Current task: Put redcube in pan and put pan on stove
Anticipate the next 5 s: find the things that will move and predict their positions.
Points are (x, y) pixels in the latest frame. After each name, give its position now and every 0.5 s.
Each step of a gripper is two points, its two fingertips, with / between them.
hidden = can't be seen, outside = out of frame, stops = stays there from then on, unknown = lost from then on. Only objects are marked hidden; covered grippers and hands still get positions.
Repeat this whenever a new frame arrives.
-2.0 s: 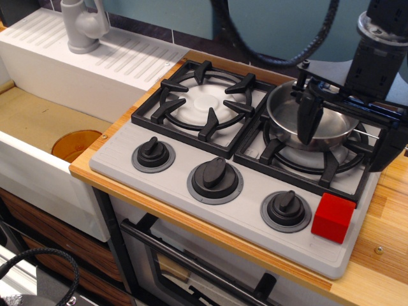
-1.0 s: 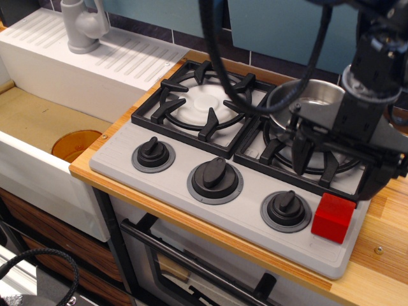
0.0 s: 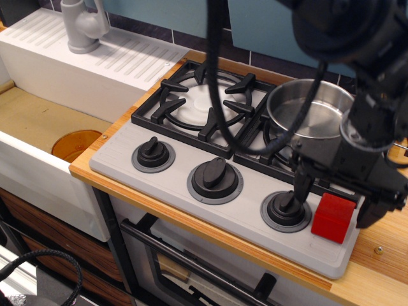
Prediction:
red cube: (333, 218) (334, 219) (342, 197) (348, 133) (340, 94) (325, 96) (309, 121) (309, 121) (309, 121) (311, 122) (313, 122)
black robot gripper: (300, 202)/(361, 227) (304, 218)/(360, 241) (314, 200)/(358, 221) (320, 135)/(365, 156) (315, 98)/(355, 116) (312, 86)/(355, 105) (312, 85)/(365, 109) (299, 74)/(347, 102) (259, 60)/(302, 87) (255, 79)/(297, 104) (250, 97)/(292, 121)

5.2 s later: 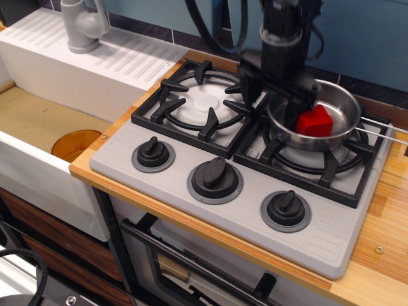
red cube: (314, 122) (319, 125) (319, 129) (327, 130) (306, 100) (272, 72) (240, 51) (220, 51) (209, 72) (207, 85) (207, 85)
steel pan with wire handle: (314, 116) (314, 118) (314, 122) (320, 123) (295, 93) (260, 65) (229, 44) (210, 45) (197, 64) (193, 77) (193, 77)
black robot gripper: (249, 105)/(289, 128) (258, 105)/(286, 122) (262, 113)/(273, 118) (270, 102)/(282, 107) (247, 70)/(259, 76) (216, 47)/(227, 52) (187, 30)/(196, 35) (170, 32)/(180, 37) (161, 44)/(172, 50) (157, 47)/(181, 62) (164, 43)/(195, 61)

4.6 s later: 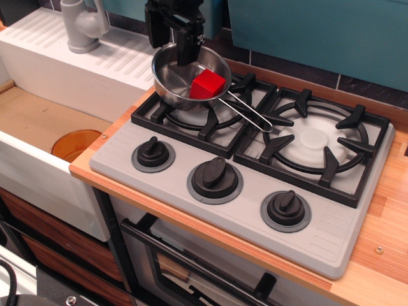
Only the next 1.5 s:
black robot gripper: (156, 47)/(184, 65) (166, 42)/(197, 60) (176, 38)/(210, 55) (186, 33)/(223, 51)

